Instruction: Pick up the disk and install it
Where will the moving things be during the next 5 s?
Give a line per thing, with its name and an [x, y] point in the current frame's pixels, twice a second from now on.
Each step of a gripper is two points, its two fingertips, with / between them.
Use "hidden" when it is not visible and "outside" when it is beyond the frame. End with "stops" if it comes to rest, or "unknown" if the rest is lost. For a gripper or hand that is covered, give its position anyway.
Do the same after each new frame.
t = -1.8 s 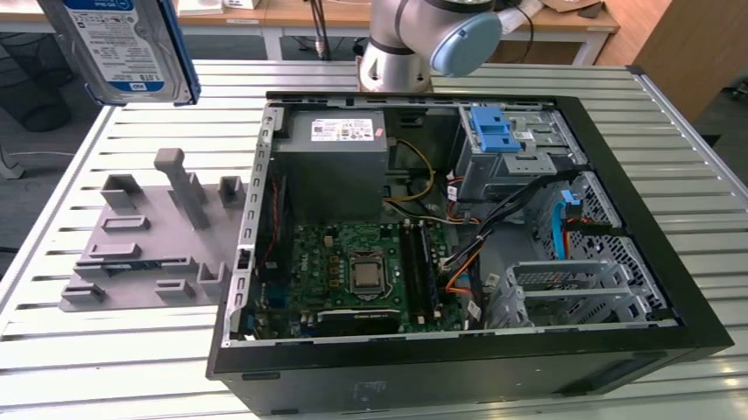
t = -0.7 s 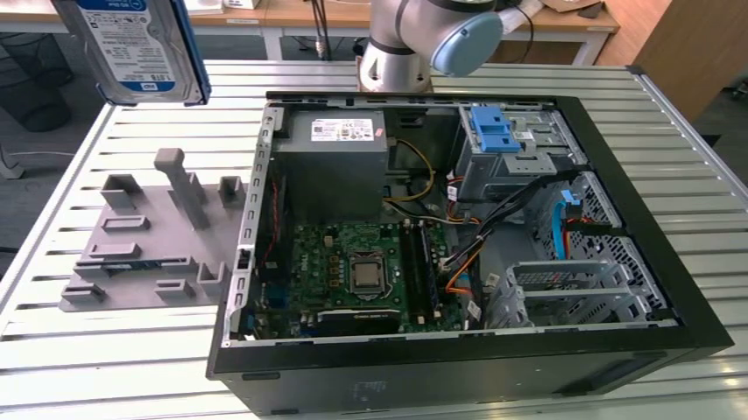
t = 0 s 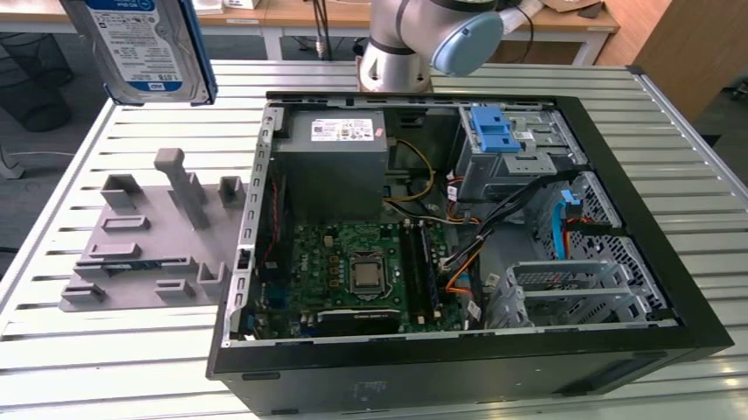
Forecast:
hard disk in blue caddy: [136, 30] [141, 30] [146, 30] [151, 30] [157, 30] [161, 31] [165, 31] [169, 31] [173, 32] [176, 33] [179, 34]
gripper: outside outside/[84, 0] outside/[90, 0] outside/[96, 0] outside/[102, 0] outside/[108, 0] outside/[113, 1] outside/[119, 1] outside/[119, 3] outside/[117, 7] outside/[119, 9]

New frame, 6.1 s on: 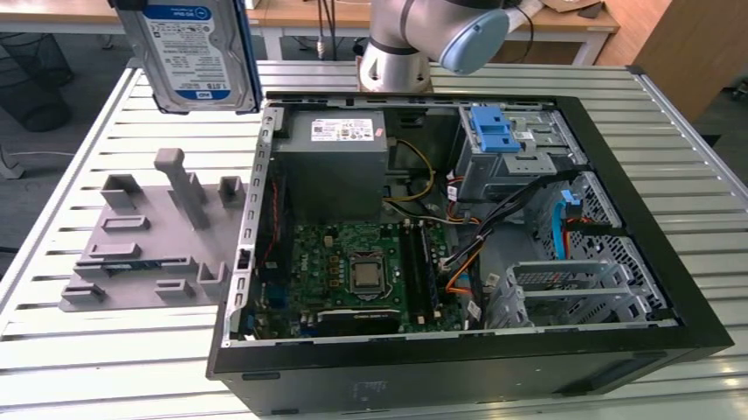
hard disk in blue caddy: [187, 37] [191, 37] [194, 37] [198, 37] [200, 37] [203, 37] [206, 37] [209, 37] [212, 37] [216, 37] [222, 37]
gripper: outside/[134, 9] outside/[140, 9] outside/[145, 9] outside/[148, 9] outside/[151, 9] outside/[154, 10] outside/[158, 10] outside/[161, 10] outside/[163, 10] outside/[166, 10] outside/[174, 10]

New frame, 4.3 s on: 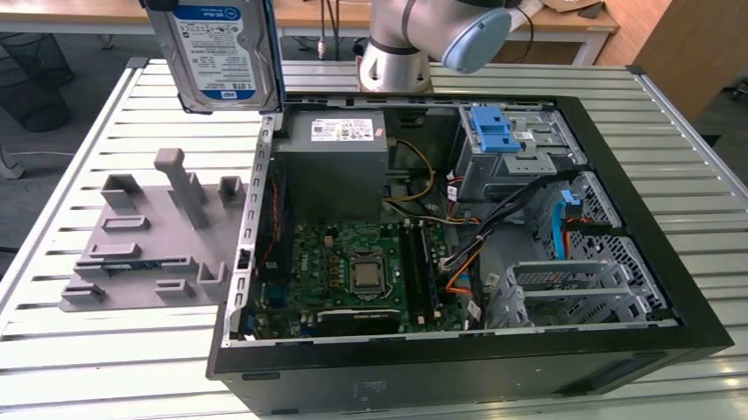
hard disk in blue caddy: [214, 37] [220, 37] [226, 37] [234, 37] [241, 37] [248, 37] [256, 37] [261, 37] [270, 37] [284, 37] [300, 37]
gripper: outside/[165, 10] outside/[170, 10] outside/[180, 10] outside/[187, 10] outside/[196, 10] outside/[205, 10] outside/[211, 11] outside/[218, 11] outside/[225, 11] outside/[243, 11] outside/[262, 11]

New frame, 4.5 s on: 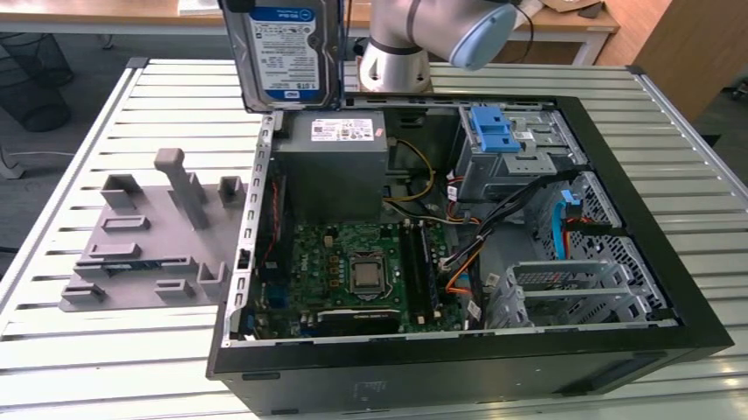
hard disk in blue caddy: [284, 37] [300, 37] [313, 37] [320, 37] [328, 37] [331, 39] [331, 41] [331, 43] [342, 43] [353, 43] [357, 44]
gripper: outside/[243, 11] outside/[262, 11] outside/[276, 12] outside/[287, 12] outside/[292, 12] outside/[292, 13] [294, 4]/[292, 18] [295, 6]/[293, 20] [305, 6]/[304, 20] [315, 6]/[315, 20] [320, 6]/[319, 20]

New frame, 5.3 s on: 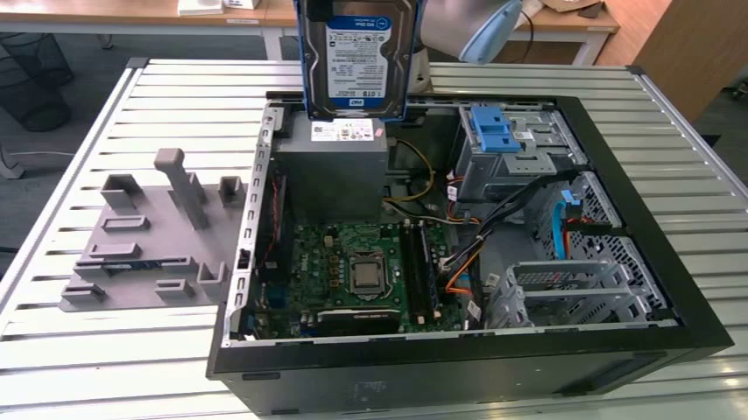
hard disk in blue caddy: [359, 44] [359, 44] [359, 47] [361, 50] [369, 56] [376, 62] [383, 69] [390, 75] [398, 79] [407, 83] [411, 85]
gripper: [320, 6]/[320, 20] [320, 6]/[320, 20] [321, 6]/[320, 20] [321, 14]/[321, 28] [334, 19]/[335, 34] [348, 22]/[349, 37] [349, 28]/[350, 44] [350, 35]/[351, 51] [357, 38]/[359, 54] [368, 41]/[370, 57] [369, 45]/[371, 62]

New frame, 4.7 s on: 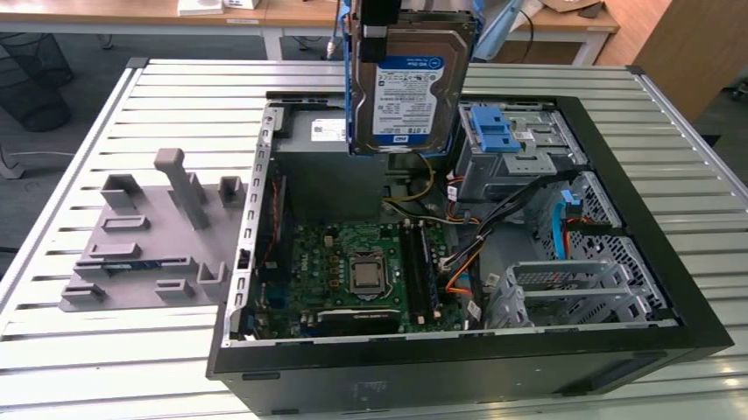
hard disk in blue caddy: [410, 85] [411, 86] [411, 86] [412, 90] [413, 95] [414, 100] [415, 105] [416, 109] [417, 112] [419, 121] [421, 131]
gripper: [369, 43]/[371, 60] [369, 45]/[371, 62] [369, 46]/[371, 63] [369, 46]/[371, 63] [369, 46]/[371, 63] [370, 51]/[372, 68] [371, 62]/[374, 80] [372, 66]/[374, 85] [372, 67]/[374, 86] [373, 77]/[376, 97] [375, 91]/[378, 112]

